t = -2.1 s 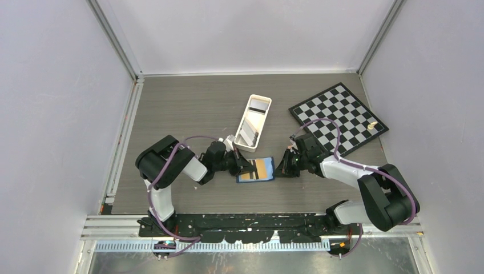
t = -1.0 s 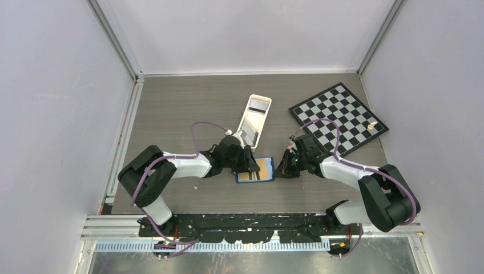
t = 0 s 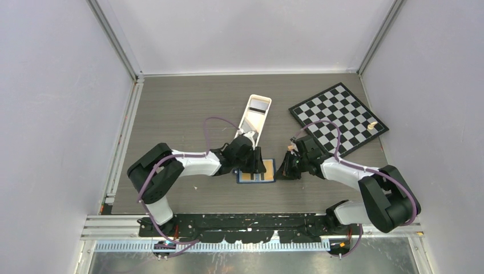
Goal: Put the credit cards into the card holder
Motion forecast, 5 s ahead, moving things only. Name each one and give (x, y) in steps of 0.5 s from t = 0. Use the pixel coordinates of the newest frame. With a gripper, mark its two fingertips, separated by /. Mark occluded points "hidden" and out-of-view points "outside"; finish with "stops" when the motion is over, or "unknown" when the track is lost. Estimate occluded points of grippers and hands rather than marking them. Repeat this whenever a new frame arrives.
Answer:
orange credit card with black stripe: (265, 170) (265, 170) (265, 171) (265, 171) (265, 170) (264, 168) (263, 166) (260, 163) (261, 162) (264, 160) (266, 159)
robot's left gripper: (259, 170)/(266, 170) (239, 164)/(253, 165) (229, 175)/(243, 176) (231, 175)/(241, 176) (233, 175)/(241, 175) (235, 175)/(242, 175) (237, 175)/(243, 175) (237, 175)/(243, 175) (237, 175)/(243, 175) (239, 174)/(243, 174) (241, 172)/(244, 172)
robot's right gripper: (275, 177)/(275, 177) (275, 169)/(279, 171) (271, 173)/(274, 174) (271, 175)/(273, 176) (270, 174)/(271, 175) (266, 173)/(267, 174) (259, 170)/(261, 171) (255, 169)/(258, 170) (257, 167)/(261, 168) (260, 166)/(268, 167) (265, 163)/(271, 164)

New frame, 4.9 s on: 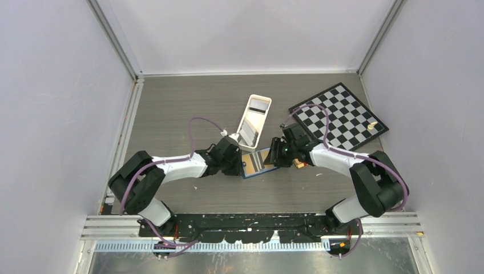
orange credit card with black stripe: (266, 159) (266, 158) (266, 158) (262, 160) (258, 162) stops
robot's left gripper: (241, 172)/(244, 173) (242, 172)/(244, 172) (242, 172)/(243, 172) (246, 171)/(247, 171) (238, 174)/(240, 174) (225, 168)/(235, 168) (224, 147)/(235, 145) (229, 143)/(240, 141) (234, 141)/(237, 141) (232, 140)/(234, 140) (230, 140)/(231, 140)
robot's right gripper: (265, 163)/(272, 165) (263, 159)/(265, 160) (266, 160)/(267, 160) (261, 162)/(264, 161) (250, 167)/(258, 166) (251, 146)/(265, 143) (250, 125)/(262, 122) (244, 130)/(255, 127) (244, 131)/(251, 129) (247, 129)/(249, 129) (248, 128)/(249, 127)

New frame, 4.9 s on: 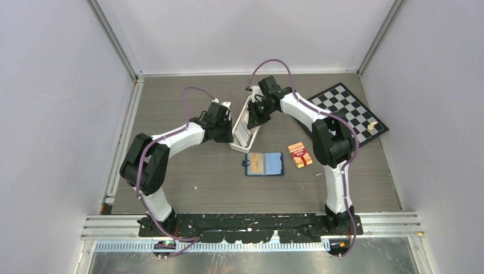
white oblong tray: (248, 124) (245, 123) (243, 121) (241, 119) stops
orange credit card with black stripe: hidden (246, 123) (255, 126) (264, 129) (270, 146) (271, 162) (270, 164) stops
robot's left gripper: (230, 140)/(232, 140) (227, 138)/(228, 139) (221, 133)/(224, 133) (209, 123)/(224, 124) (217, 150)/(233, 151) (232, 161)/(248, 163) (233, 165)/(248, 167) (235, 164)/(250, 166) (239, 163)/(250, 164) (241, 162)/(249, 163) (242, 162)/(249, 163)
robot's right gripper: (248, 128)/(249, 128) (249, 125)/(249, 125) (250, 111)/(250, 111) (266, 118)/(266, 118) (277, 154)/(277, 154) (277, 164)/(277, 164) stops

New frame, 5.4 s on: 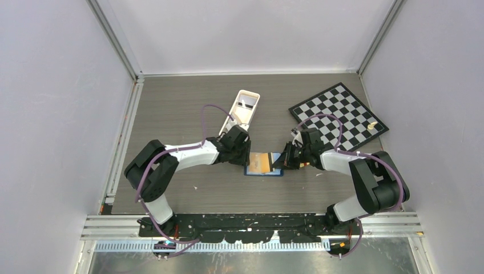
robot's left gripper: (243, 162)/(249, 163) (244, 162)/(249, 163) (244, 163)/(249, 164) (245, 164)/(249, 165) (245, 165)/(249, 165) (245, 165)/(248, 165) (245, 165)/(247, 166) (238, 159)/(248, 160) (220, 145)/(234, 141) (219, 140)/(231, 134) (221, 138)/(228, 134)
robot's right gripper: (273, 166)/(273, 166) (269, 166)/(269, 166) (266, 164)/(269, 165) (262, 164)/(266, 165) (266, 164)/(272, 165) (262, 166)/(268, 167) (255, 165)/(264, 166) (260, 157)/(271, 158) (272, 147)/(283, 148) (276, 152)/(286, 152) (277, 152)/(287, 153)

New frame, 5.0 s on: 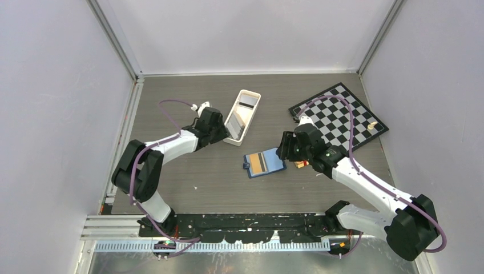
white oblong tray: (241, 118) (246, 125) (251, 133) stops
orange credit card with black stripe: (239, 120) (244, 126) (247, 133) (247, 135) (247, 137) (246, 137) (246, 137) (247, 135) (249, 127) (242, 131) (241, 134)
robot's left gripper: (221, 137)/(228, 133) (220, 139)/(223, 138) (220, 142)/(222, 141) (221, 143)/(223, 142) (221, 143)/(223, 142) (220, 143)/(223, 142) (220, 144)/(222, 143) (216, 143)/(225, 140) (216, 137)/(230, 137) (236, 141)/(243, 143) (239, 140)/(241, 141)
robot's right gripper: (277, 152)/(287, 153) (273, 154)/(283, 155) (250, 132)/(263, 134) (239, 133)/(252, 134) (235, 135)/(247, 136) (236, 135)/(246, 136) (241, 134)/(243, 134) (249, 133)/(249, 133) (253, 124)/(253, 124) (247, 130)/(247, 130) (245, 133)/(245, 133)

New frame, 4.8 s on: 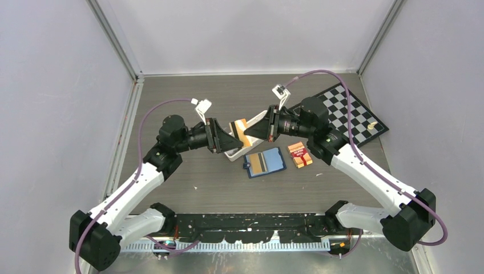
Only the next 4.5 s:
orange credit card with black stripe: (240, 132) (242, 135) (252, 155) (259, 163) (262, 166) (261, 165) (261, 165) (260, 162) (262, 161) (259, 165)
robot's left gripper: (239, 141)/(243, 143) (240, 141)/(240, 141) (247, 156)/(248, 156) (259, 169)/(260, 169) (261, 169)/(261, 169) (260, 168)/(261, 168) (258, 168)/(259, 168) (259, 164)/(259, 164) (260, 163)/(261, 163) (257, 169)/(257, 169)
robot's right gripper: (245, 132)/(245, 132) (246, 135)/(247, 135) (274, 147)/(284, 150) (279, 160)/(290, 164) (276, 160)/(287, 165) (278, 163)/(280, 164) (279, 164)/(279, 164) (281, 164)/(281, 164) (282, 164)/(282, 164) (286, 168)/(286, 168)

